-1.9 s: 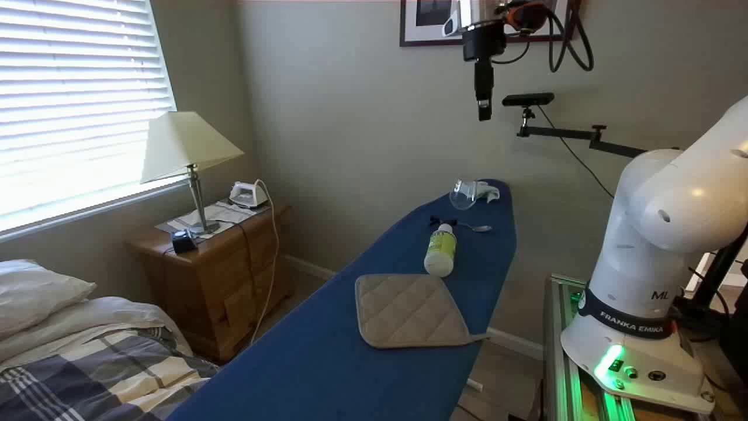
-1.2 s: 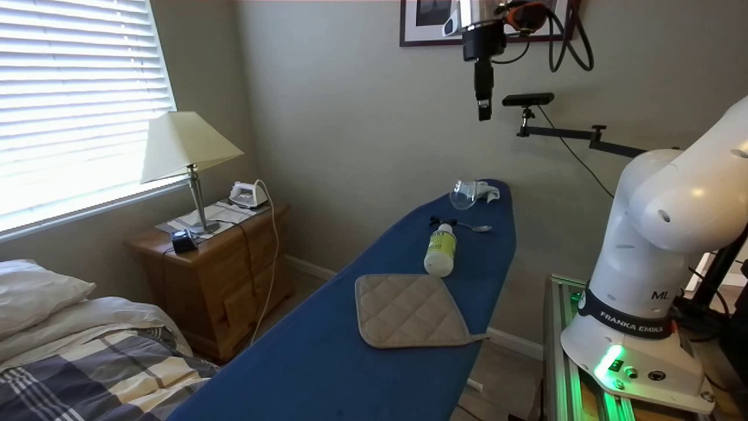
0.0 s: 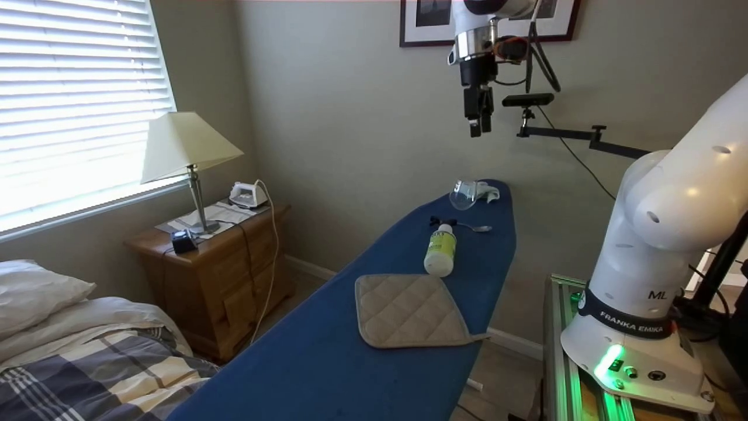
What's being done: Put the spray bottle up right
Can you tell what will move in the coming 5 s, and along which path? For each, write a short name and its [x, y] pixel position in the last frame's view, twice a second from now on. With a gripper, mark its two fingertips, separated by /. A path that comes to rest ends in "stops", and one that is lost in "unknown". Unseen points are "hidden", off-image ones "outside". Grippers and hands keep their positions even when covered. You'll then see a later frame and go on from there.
gripper: [487, 132]/[477, 137] [497, 164]/[484, 165] [498, 172]/[483, 173] [481, 186]/[467, 189] [477, 200]/[465, 202] [470, 209]/[460, 211] [461, 213]/[455, 216] [452, 214]/[447, 217] [449, 218]/[446, 221] stops

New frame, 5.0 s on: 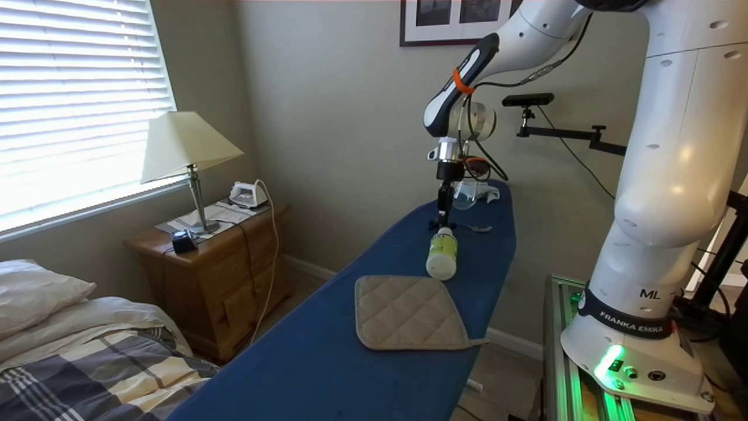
spray bottle with green label: [442, 253] [445, 254] [448, 255] [450, 256] [450, 256] [448, 257] [446, 256] [442, 253] [434, 245] [429, 232] [423, 219]
gripper: [445, 222]/[443, 223] [445, 224]/[443, 225] [445, 223]/[439, 225] [444, 223]/[438, 225] [447, 227]/[441, 229] [446, 232]/[442, 233] [444, 232]/[442, 233] [439, 228]/[437, 229] [428, 216]/[426, 217] [419, 197]/[418, 200] [411, 181]/[410, 184]

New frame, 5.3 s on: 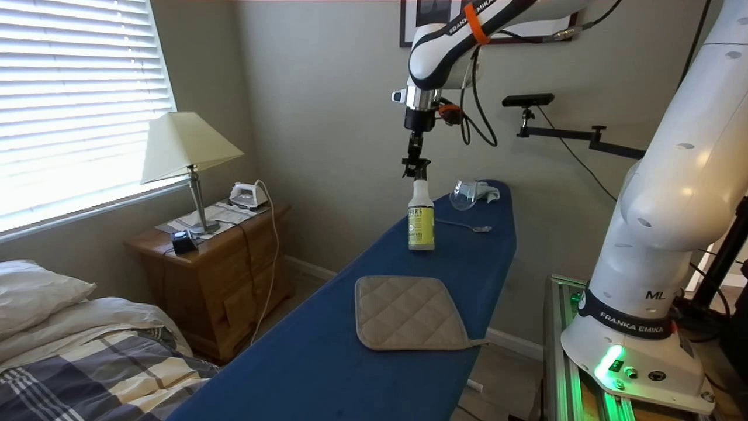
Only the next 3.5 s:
gripper: [412, 171]/[411, 176] [412, 162]/[412, 167] [418, 160]/[417, 166] [421, 158]/[421, 167] [421, 155]/[420, 167] [417, 156]/[414, 164] [401, 137]/[397, 144] [401, 121]/[395, 126]

